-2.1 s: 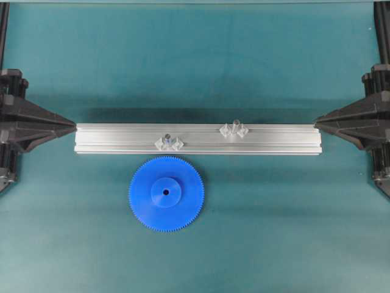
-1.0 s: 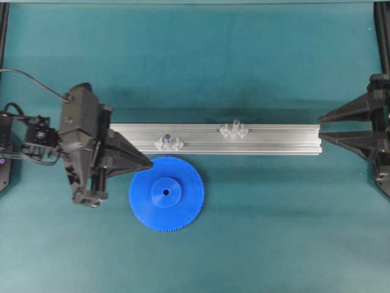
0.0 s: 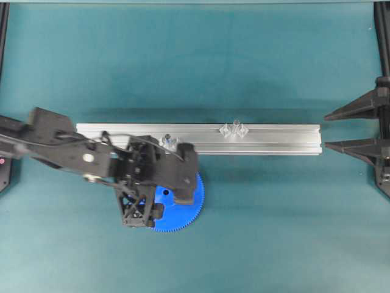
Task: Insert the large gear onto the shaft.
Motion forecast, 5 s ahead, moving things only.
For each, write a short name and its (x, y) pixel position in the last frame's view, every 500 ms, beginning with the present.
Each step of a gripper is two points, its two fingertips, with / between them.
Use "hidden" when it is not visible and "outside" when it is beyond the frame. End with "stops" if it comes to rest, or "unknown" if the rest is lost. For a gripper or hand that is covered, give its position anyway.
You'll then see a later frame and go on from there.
robot's left gripper: (169, 172)/(165, 212) (170, 174)/(165, 213) (174, 164)/(170, 203) (175, 169)/(170, 208) (175, 172)/(170, 210) (175, 173)/(170, 211) (175, 174)/(170, 213) stops

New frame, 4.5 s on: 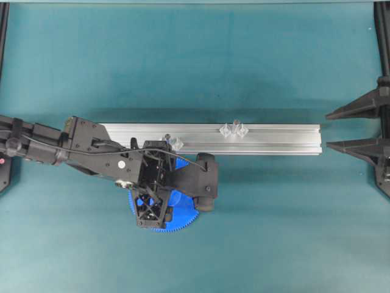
large blue gear: (166, 193) (166, 193) (166, 193) (166, 193) (166, 193) (166, 193) (165, 193) (173, 186) (196, 165) (219, 141) (234, 125)
robot's left gripper: (174, 175)/(170, 213) (175, 174)/(171, 214) (173, 175)/(169, 214) (175, 176)/(171, 215) (175, 177)/(171, 216) (173, 179)/(169, 212) (171, 178)/(165, 211) (184, 175)/(176, 210) (208, 138)/(199, 174) (233, 127)/(222, 162) (250, 107)/(239, 141)

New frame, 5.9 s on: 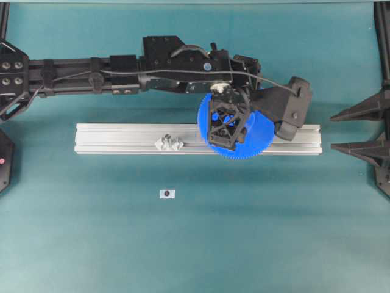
large blue gear: (236, 120) (236, 121) (235, 121) (235, 123) (235, 123) (235, 125) (235, 128) stops
robot's left gripper: (251, 102)/(240, 136) (246, 105)/(236, 138) (242, 104)/(233, 139) (240, 110)/(232, 145) (244, 108)/(236, 143) (247, 99)/(239, 137) (253, 108)/(243, 146) (256, 106)/(247, 144) (250, 86)/(245, 126) (226, 76)/(224, 118) (183, 79)/(185, 121)
robot's right gripper: (336, 148)/(334, 116) (335, 148)/(334, 116) (336, 148)/(334, 115) (336, 147)/(334, 114) (336, 147)/(334, 114) (336, 147)/(334, 115) (336, 147)/(334, 115) (336, 148)/(334, 115) (339, 147)/(336, 114) (343, 143)/(342, 111) (341, 135)/(343, 104)

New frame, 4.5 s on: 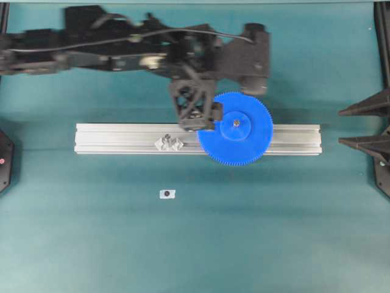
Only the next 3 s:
robot's left gripper: (225, 76)/(224, 118) (183, 79)/(184, 121) (160, 95)/(159, 139) (137, 105)/(135, 148) (129, 106)/(126, 150) stops
robot's right gripper: (343, 143)/(342, 110) (341, 135)/(343, 104) stops

